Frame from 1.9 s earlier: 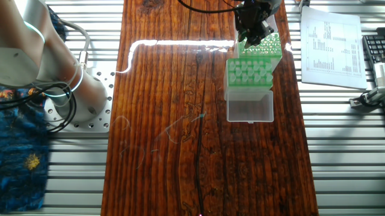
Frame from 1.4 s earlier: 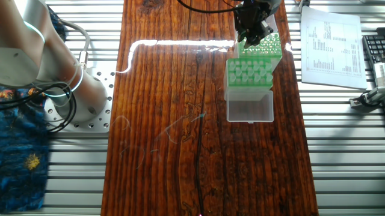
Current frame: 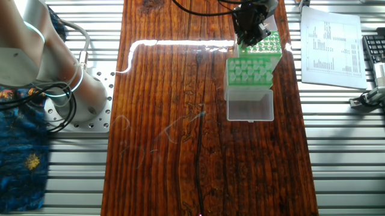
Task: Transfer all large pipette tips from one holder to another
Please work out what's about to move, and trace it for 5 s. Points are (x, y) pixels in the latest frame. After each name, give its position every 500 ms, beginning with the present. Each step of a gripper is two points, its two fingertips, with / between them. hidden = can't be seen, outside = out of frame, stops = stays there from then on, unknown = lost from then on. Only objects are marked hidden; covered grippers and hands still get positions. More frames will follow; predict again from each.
large translucent pipette tip: (238, 56) (238, 54) (238, 52) (239, 51) (243, 48) (247, 45) (252, 37) (256, 30) (249, 34) (245, 37) (244, 39)
gripper: (241, 45)/(243, 47) (241, 43)/(243, 45) (243, 38)/(245, 40) (245, 38)/(247, 40) (248, 35)/(251, 37) (255, 29)/(257, 31) (259, 21)/(261, 24) (264, 14)/(267, 17) (255, 16)/(258, 19) (246, 21)/(249, 24) (248, 21)/(251, 24)

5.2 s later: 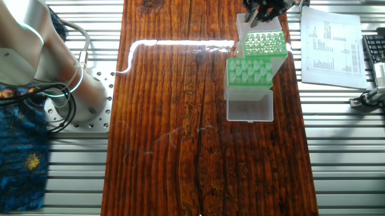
large translucent pipette tip: (243, 40) (246, 43) (245, 44) (243, 47) (242, 47) (239, 59) (237, 66) stops
gripper: (250, 24)/(253, 27) (250, 29)/(253, 32) (248, 30)/(251, 33) (247, 32)/(250, 34) (244, 33)/(247, 35) (245, 34)/(247, 36) (242, 33)/(248, 37) (246, 28)/(252, 33) (244, 27)/(249, 32) (246, 25)/(250, 29) (245, 30)/(249, 34)

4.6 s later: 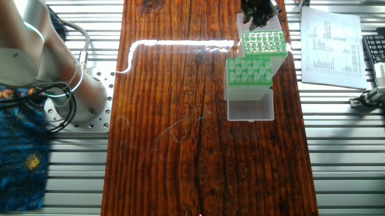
gripper: (246, 25)/(250, 29) (245, 30)/(249, 34) (243, 31)/(248, 35) stops

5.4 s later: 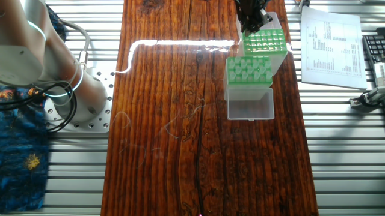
large translucent pipette tip: (242, 43) (243, 39) (246, 35) (249, 30) (254, 24) (257, 20) (259, 28) (260, 36) (260, 41) (260, 44) (259, 47)
gripper: (243, 32)/(247, 36) (247, 25)/(249, 27) (249, 21)/(251, 23) (253, 14)/(255, 16) (258, 5)/(261, 7) (259, 1)/(262, 3) (261, 13)/(264, 15) (263, 24)/(267, 26) (264, 30)/(267, 32) (262, 32)/(265, 34) (261, 33)/(264, 35)

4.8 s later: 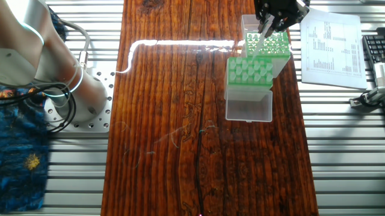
large translucent pipette tip: (259, 46) (259, 47) (258, 48) (257, 48) (254, 53) (250, 64) stops
gripper: (261, 33)/(264, 35) (261, 34)/(264, 36) (260, 34)/(263, 36) (259, 37)/(262, 39) (257, 37)/(263, 41) (257, 37)/(263, 41) (257, 37)/(263, 41) (257, 37)/(263, 41) (256, 35)/(263, 39) (258, 32)/(258, 32) (257, 41)/(257, 41)

